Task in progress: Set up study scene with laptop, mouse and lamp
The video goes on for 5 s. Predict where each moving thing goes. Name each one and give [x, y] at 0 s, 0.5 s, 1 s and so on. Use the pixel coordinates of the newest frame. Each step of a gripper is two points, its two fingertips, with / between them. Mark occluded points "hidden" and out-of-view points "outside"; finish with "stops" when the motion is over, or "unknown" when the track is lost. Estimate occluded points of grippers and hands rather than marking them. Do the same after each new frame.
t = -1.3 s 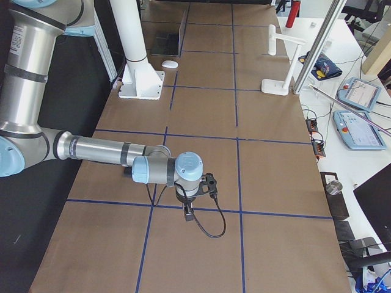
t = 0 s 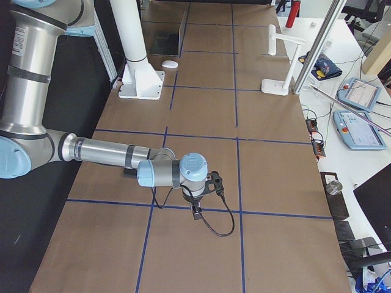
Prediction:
grey open laptop: [171, 40] [171, 40] [171, 40] [171, 40] [171, 40] [171, 40] [171, 40] [171, 40] [172, 40] [178, 40] [185, 41]
robot's left gripper: outside outside/[221, 3] [216, 7]/[206, 9] [205, 11]/[193, 10] [198, 16]/[187, 14] [193, 21]/[182, 17] [189, 23]/[180, 19] [187, 24]/[180, 21] [184, 23]/[183, 23] [188, 22]/[188, 22] [198, 19]/[197, 19]

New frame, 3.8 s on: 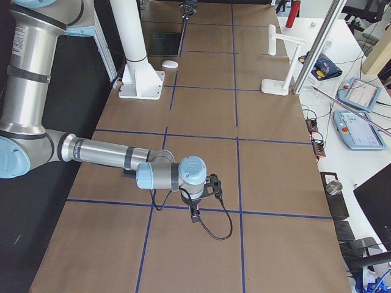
grey open laptop: [170, 40] [176, 40] [182, 41] [191, 42] [202, 44] [216, 51] [227, 58] [231, 66] [235, 74] stops
robot's left gripper: [184, 23]/[183, 23] [186, 23]/[186, 23] [195, 19]/[194, 19] [203, 19]/[203, 19] [214, 22]/[213, 22] [228, 26]/[227, 26] [241, 34]/[240, 34] [248, 45]/[247, 45] [250, 55]/[248, 55] [253, 55]/[245, 56] [257, 47]/[244, 50]

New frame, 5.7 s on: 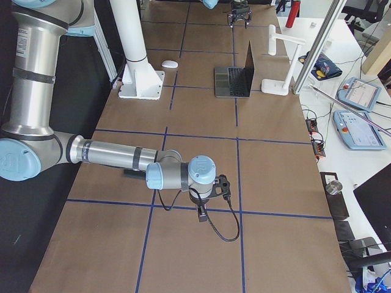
black mouse pad: [142, 167] [142, 167] [142, 167] [142, 167] [142, 167] [142, 167] [142, 167] [142, 167] [142, 167] [145, 163] [158, 154]
robot's left gripper: [244, 30]/[233, 32] [234, 17]/[223, 20] [223, 4]/[215, 8] outside/[208, 4] stops
robot's right gripper: [197, 195]/[201, 216] [202, 183]/[205, 203] [203, 160]/[205, 180] [193, 146]/[195, 165] [177, 150]/[177, 168] [168, 156]/[168, 173] [158, 162]/[157, 179] [155, 169]/[154, 185] [153, 172]/[152, 182] [151, 175]/[151, 176] [160, 162]/[160, 162]

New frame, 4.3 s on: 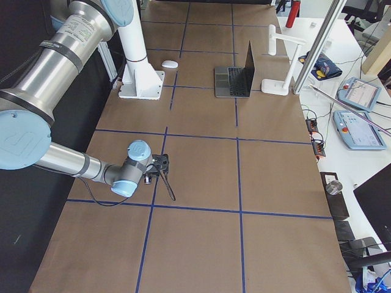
black mouse pad: [141, 167] [154, 157] [167, 148] [180, 138] [196, 128] [211, 118] [227, 109] [228, 110] stops
robot's left gripper: outside/[208, 3] outside/[208, 3] outside/[208, 3] outside/[208, 3] outside/[208, 3] outside/[208, 3] outside/[208, 3] outside/[208, 3] outside/[209, 3] outside/[211, 3] [218, 5]/[213, 11]
robot's right gripper: [151, 175]/[151, 178] [155, 167]/[155, 167] [174, 153]/[174, 153] [196, 138]/[196, 138] [214, 120]/[214, 120] [229, 110]/[229, 110] [236, 110]/[236, 110] [238, 114]/[238, 115] [238, 114]/[237, 124] [234, 115]/[235, 128] [226, 128]/[230, 142]

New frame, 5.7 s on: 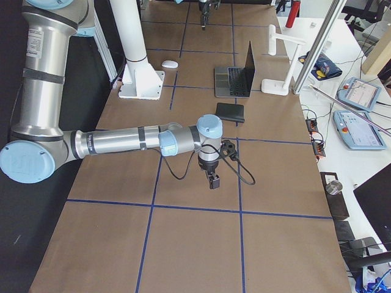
white computer mouse: [170, 64] [170, 64] [170, 64] [170, 64] [170, 64] [170, 64] [170, 64] [173, 62] [183, 57] [195, 61] [209, 73]
robot's left gripper: [207, 25]/[204, 31] [191, 42]/[188, 49] [174, 53]/[170, 59] [170, 57]/[166, 64] [170, 61]/[166, 68] [170, 62]/[166, 68] [169, 64]/[166, 68] [171, 61]/[168, 66] [181, 56]/[178, 61] [192, 59]/[190, 64] [207, 70]/[206, 75]
robot's right gripper: [204, 170]/[212, 187] [189, 183]/[193, 204] [186, 185]/[190, 206] stops

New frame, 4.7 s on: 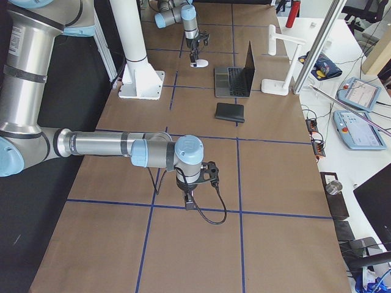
white computer mouse: [199, 63] [213, 77] [223, 92] [227, 105] [223, 109] [219, 114] stops
robot's left gripper: [197, 62]/[195, 67] [211, 74]/[211, 80] [222, 93]/[222, 99] [226, 103]/[227, 110] [221, 109]/[223, 115] [216, 109]/[218, 118] [223, 103]/[225, 112] [226, 89]/[226, 99] [225, 67]/[220, 75] [227, 42]/[219, 48] [226, 17]/[220, 22]

